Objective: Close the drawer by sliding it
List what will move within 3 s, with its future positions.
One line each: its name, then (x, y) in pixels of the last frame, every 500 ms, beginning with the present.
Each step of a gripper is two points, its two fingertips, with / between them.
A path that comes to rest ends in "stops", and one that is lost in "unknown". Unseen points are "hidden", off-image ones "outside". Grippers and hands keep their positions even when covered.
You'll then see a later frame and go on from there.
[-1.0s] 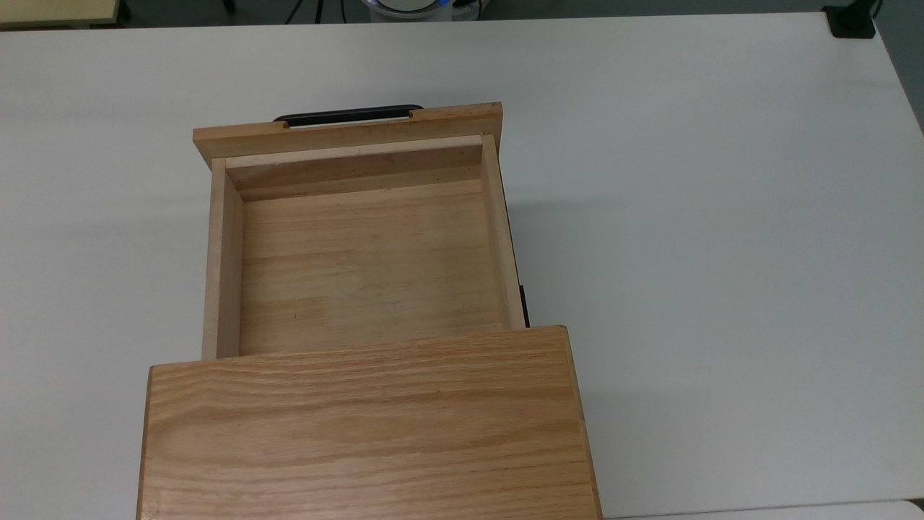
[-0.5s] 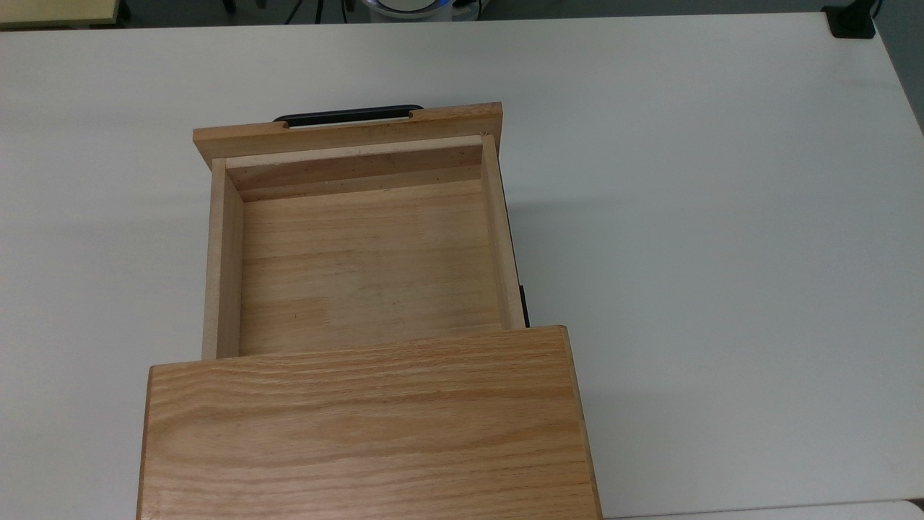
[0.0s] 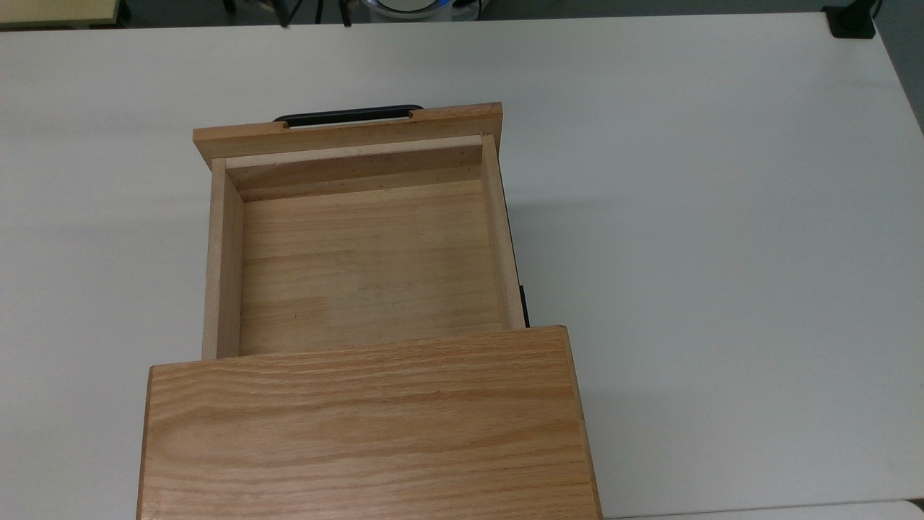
wooden drawer with black handle: (362, 248) (362, 248) (365, 299) (369, 393) (373, 456) (375, 494) (375, 495)
black robot gripper: (284, 26)/(346, 25) (352, 98)/(361, 98) (372, 161)/(379, 161) (386, 248)/(395, 248) (399, 308)/(407, 308) (400, 334)/(410, 334) (393, 319)/(403, 321)

